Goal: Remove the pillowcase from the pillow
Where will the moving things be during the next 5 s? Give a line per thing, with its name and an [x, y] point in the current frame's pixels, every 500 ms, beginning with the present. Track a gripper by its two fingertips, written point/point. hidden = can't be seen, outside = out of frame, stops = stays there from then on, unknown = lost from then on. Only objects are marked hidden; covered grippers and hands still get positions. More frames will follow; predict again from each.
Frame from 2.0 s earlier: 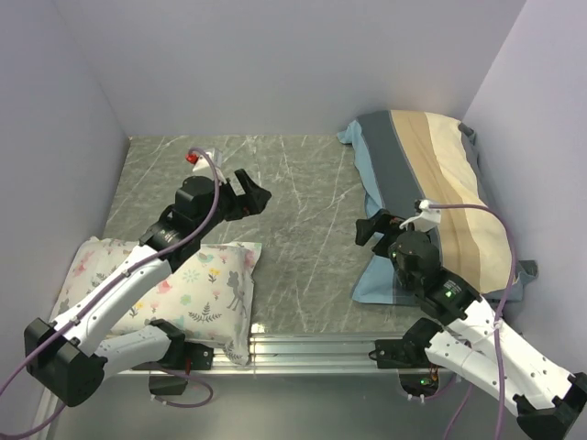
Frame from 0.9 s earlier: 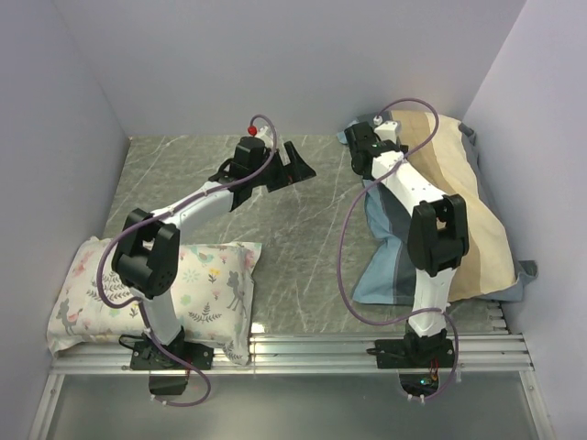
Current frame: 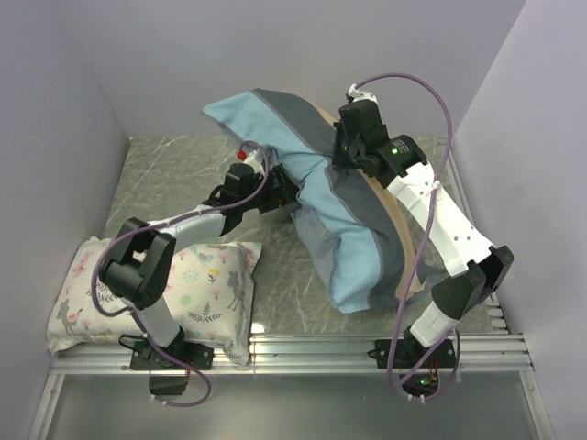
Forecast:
blue and tan striped pillowcase: [334, 196] [334, 200] [330, 180] [336, 202] [329, 188] [337, 185] [355, 181] [365, 185] [366, 186] stops
white pillow: hidden hidden hidden hidden hidden hidden [355, 182] [366, 185] stops
robot's left gripper: [284, 202]/[305, 194] [287, 184]/[287, 184] [312, 177]/[312, 177] [336, 163]/[336, 163] [295, 133]/[317, 125] [265, 175]/[289, 169] [261, 181]/[261, 181] [268, 186]/[295, 182] [296, 189]/[323, 189] [265, 182]/[265, 182] [265, 199]/[265, 199]
robot's right gripper: [336, 155]/[336, 155] [325, 160]/[325, 160] [341, 131]/[346, 132] [342, 113]/[365, 120] [308, 187]/[333, 189] [337, 186]/[337, 186] [388, 191]/[388, 191] [381, 192]/[392, 196] [344, 181]/[371, 185] [358, 183]/[358, 183] [355, 180]/[363, 182]

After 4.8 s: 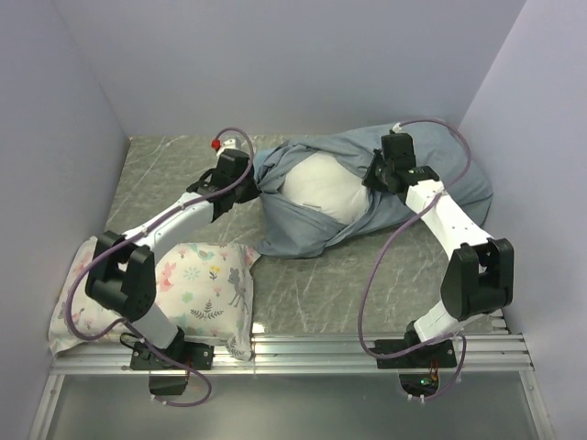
blue and tan striped pillowcase: [371, 187] [371, 186] [371, 187] [373, 188] [376, 184] [380, 176] [383, 185] [384, 190] [385, 192] [377, 197] [378, 200]
white pillow: [369, 185] [369, 184] [372, 184] [374, 184] [377, 180] [380, 173] [381, 186] [383, 193] [383, 194] [376, 198] [374, 200]
robot's left gripper: [258, 189]/[258, 189] [269, 201]/[269, 201] [273, 203]/[273, 203] [276, 179]/[302, 174] [288, 213]/[295, 211] [293, 212]/[293, 212] [286, 193]/[286, 193] [263, 195]/[283, 186] [282, 190]/[307, 187] [266, 164]/[266, 164] [280, 169]/[286, 166]
robot's right gripper: [366, 181]/[366, 181] [316, 181]/[341, 180] [306, 209]/[320, 207] [310, 196]/[310, 196] [314, 184]/[314, 184] [335, 154]/[335, 154] [336, 203]/[336, 203] [331, 215]/[331, 215] [330, 211]/[330, 211] [343, 221]/[343, 221] [349, 211]/[349, 211]

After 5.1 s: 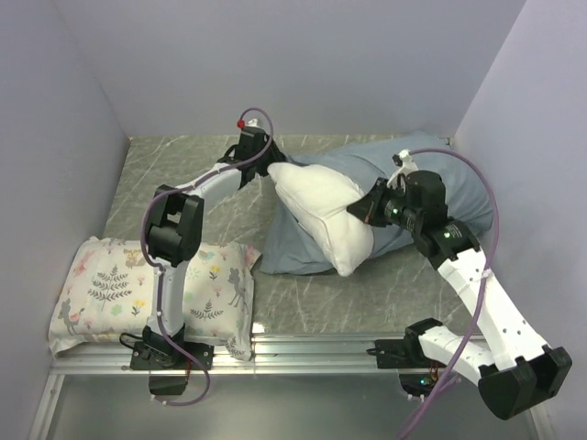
blue and tan striped pillowcase: [378, 201] [368, 198] [360, 192] [355, 190] [355, 190] [354, 189] [346, 192] [342, 193] [341, 191] [342, 190] [348, 189]
white pillow: [373, 200] [362, 188] [352, 174] [347, 173] [346, 175] [344, 173] [308, 168] [294, 168] [297, 170] [298, 172] [290, 172]
robot's left gripper: [279, 167]/[288, 163] [232, 133]/[254, 118] [267, 170]/[292, 161] [279, 180]/[296, 174] [280, 176]/[281, 176] [277, 172]/[278, 171] [211, 145]/[212, 144] [216, 170]/[216, 169] [216, 168]/[217, 167] [217, 155]/[218, 154] [179, 128]/[179, 127]
robot's right gripper: [348, 208]/[348, 208] [331, 182]/[331, 182] [307, 151]/[307, 151] [293, 154]/[293, 154] [300, 151]/[321, 154] [347, 175]/[352, 176] [386, 166]/[386, 166] [356, 172]/[375, 177] [340, 225]/[363, 229] [348, 229]/[348, 229] [419, 171]/[419, 171]

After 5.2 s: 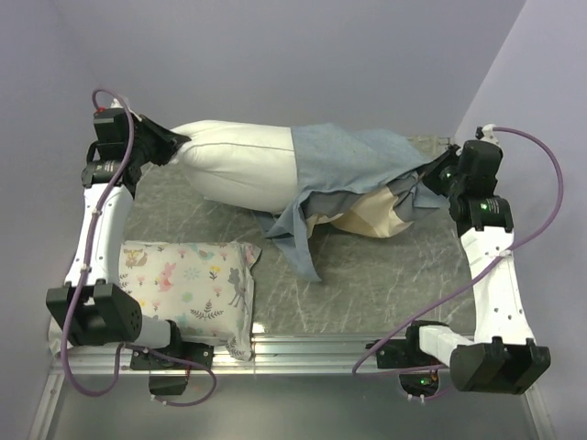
blue and tan striped pillowcase: [351, 188] [336, 177] [331, 172] [335, 173] [334, 169] [332, 167] [330, 160] [330, 154] [326, 152] [323, 164] [318, 181]
white pillow: [287, 171] [288, 166] [289, 164] [289, 168] [286, 167] [280, 164] [278, 157] [276, 153] [272, 151] [271, 163] [268, 177]
robot's left gripper: [185, 140]/[186, 139] [183, 149]/[199, 133] [199, 147]/[231, 136] [205, 143]/[239, 133] [216, 133]/[251, 124] [256, 175]/[286, 169] [263, 156]/[263, 156] [266, 151]/[266, 151] [263, 150]/[263, 150] [209, 129]/[209, 129] [222, 137]/[222, 137]
robot's right gripper: [421, 168]/[421, 168] [385, 148]/[385, 148] [382, 136]/[382, 136] [378, 134]/[379, 134] [368, 130]/[376, 133] [363, 127]/[382, 133] [373, 153]/[400, 161] [335, 191]/[359, 194] [353, 174]/[353, 174] [423, 151]/[423, 151] [394, 164]/[408, 171]

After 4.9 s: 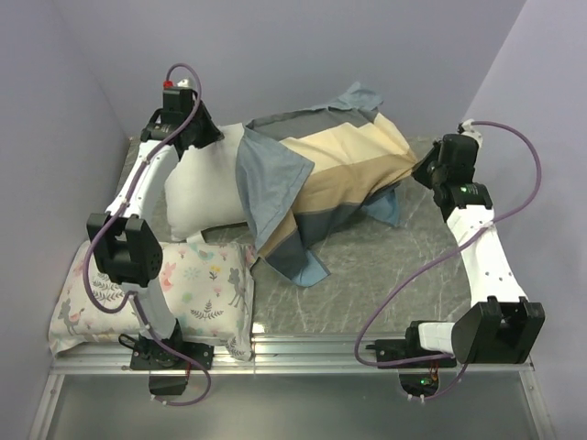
blue and tan striped pillowcase: [322, 179] [306, 187] [315, 180] [340, 184] [337, 190] [337, 190] [338, 190] [343, 193] [323, 217] [305, 232] [317, 228]
white pillow: [271, 177] [258, 179] [260, 179] [272, 175] [277, 166] [280, 165] [282, 163] [284, 162] [258, 180] [250, 183] [259, 183]
robot's left gripper: [220, 135]/[220, 135] [227, 137]/[227, 137] [230, 135]/[230, 135] [228, 126]/[230, 125] [224, 144]/[250, 136] [243, 178]/[261, 167] [253, 166]/[253, 166] [242, 163]/[242, 163] [200, 162]/[200, 162] [199, 165]/[199, 165] [208, 166]/[208, 166]
robot's right gripper: [416, 166]/[417, 167] [325, 185]/[350, 185] [356, 180]/[356, 180] [394, 181]/[394, 181] [381, 198]/[381, 198] [354, 189]/[375, 194] [280, 174]/[306, 171] [325, 172]/[325, 172] [381, 173]/[381, 173] [324, 188]/[350, 190] [286, 240]/[312, 234]

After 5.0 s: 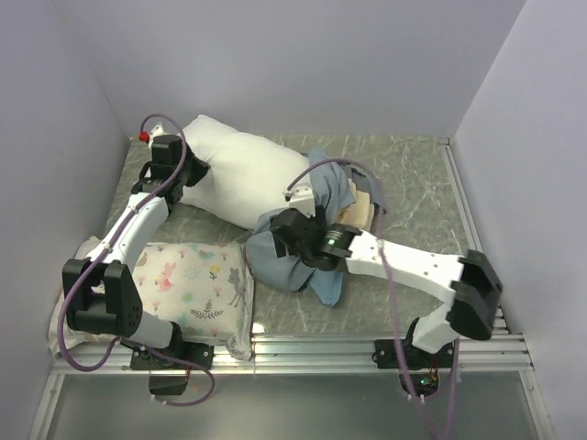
blue and tan striped pillowcase: [316, 230] [345, 194] [352, 194] [360, 197] [359, 197] [351, 187] [368, 192] [396, 202] [406, 216] [401, 231] [401, 231]
white pillow: [260, 183] [256, 178] [252, 175] [256, 182] [254, 182] [246, 178] [222, 157] [222, 159] [227, 168] [229, 175] [229, 175]
robot's left gripper: [208, 166]/[208, 166] [220, 163]/[220, 163] [203, 152]/[210, 146] [267, 167]/[297, 167] [307, 187]/[312, 188] [276, 157]/[276, 157] [223, 133]/[223, 133] [240, 117]/[240, 117] [263, 151]/[267, 150] [260, 163]/[291, 161] [228, 195]/[258, 194]
robot's right gripper: [283, 239]/[311, 233] [355, 197]/[355, 197] [368, 203]/[368, 203] [373, 211]/[373, 211] [371, 210]/[371, 210] [376, 193]/[376, 193] [416, 198]/[416, 198] [447, 167]/[447, 167] [409, 178]/[430, 189] [380, 187]/[405, 195] [380, 194]/[406, 201]

